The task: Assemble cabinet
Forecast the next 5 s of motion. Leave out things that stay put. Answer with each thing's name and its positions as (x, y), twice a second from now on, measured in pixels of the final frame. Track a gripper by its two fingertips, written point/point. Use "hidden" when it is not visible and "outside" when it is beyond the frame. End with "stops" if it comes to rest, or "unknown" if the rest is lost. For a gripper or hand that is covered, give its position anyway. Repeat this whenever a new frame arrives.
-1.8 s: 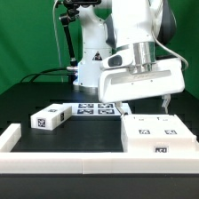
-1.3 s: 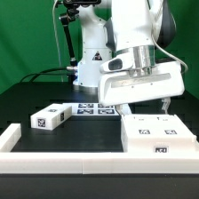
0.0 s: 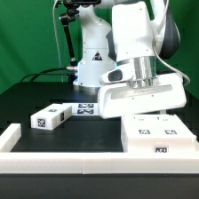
white cabinet body with doors: (158, 136) (157, 135) (156, 133) (152, 125) (152, 123) (153, 121) (153, 119) (156, 119) (158, 120) stops
gripper: (133, 135)/(158, 131) (143, 134)/(147, 134) (143, 131)/(144, 131) (137, 110)/(137, 110) (142, 103)/(142, 103) (142, 96)/(142, 96) (145, 87)/(145, 87) (141, 84)/(141, 84) (145, 77)/(145, 77) (145, 77)/(145, 77) (116, 81)/(143, 77)

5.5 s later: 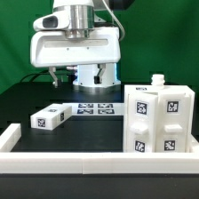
white rectangular cabinet top: (52, 117) (52, 117) (52, 117) (52, 117) (52, 117) (52, 117) (52, 117) (65, 107) (94, 86) (122, 69) (130, 67)
gripper: (60, 87)/(94, 84) (58, 87)/(93, 85) (45, 90)/(78, 91) (44, 91)/(76, 91) (33, 97)/(62, 98) (35, 111)/(63, 113) (38, 115)/(66, 119) (46, 113)/(67, 115) (81, 86)/(104, 86) (109, 66)/(135, 66) (118, 67)/(144, 68)

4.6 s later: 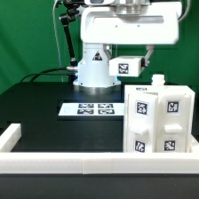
white rectangular cabinet top: (128, 66) (132, 66) (140, 62) (154, 60) (159, 64) (160, 68) (161, 72) (161, 75) (160, 75) (159, 74) (161, 74)
gripper: (114, 65)/(140, 66) (118, 67)/(144, 68) (125, 61)/(154, 61) (134, 60)/(165, 60) (142, 64)/(173, 64) (143, 70)/(174, 70) (142, 74)/(173, 74) (143, 75)/(174, 74) (143, 75)/(175, 74) (145, 74)/(176, 74) (152, 74)/(175, 74)

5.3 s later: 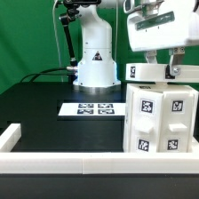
white rectangular cabinet top: (162, 73) (162, 75) (160, 75) stops
gripper: (156, 74)/(173, 74) (159, 74)/(165, 77) (164, 74)/(162, 78) (164, 61)/(166, 62) (163, 58)/(170, 57) (154, 60)/(189, 55) (151, 61)/(194, 54) (148, 62)/(193, 54) (152, 63)/(188, 57) (152, 65)/(177, 59) (153, 71)/(167, 66)

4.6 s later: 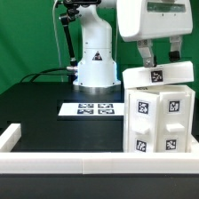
gripper: (153, 65)/(175, 60) (153, 73)/(167, 68) (154, 77)/(164, 73) (148, 77)/(166, 73) (142, 78)/(170, 75) (142, 79)/(173, 75) (144, 79)/(173, 75) (150, 78)/(170, 75) (156, 78)/(164, 77) (161, 77)/(158, 78) (162, 76)/(157, 78)

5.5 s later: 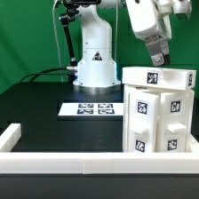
gripper: (166, 64)/(160, 64) (157, 66)/(175, 62) (153, 67)/(191, 60) (146, 67)/(192, 57) (145, 68)/(184, 60) (145, 72)/(175, 63) (144, 77)/(171, 69) (142, 79)/(166, 72) (143, 78)/(168, 73) (143, 78)/(174, 74) (146, 78)/(176, 74)

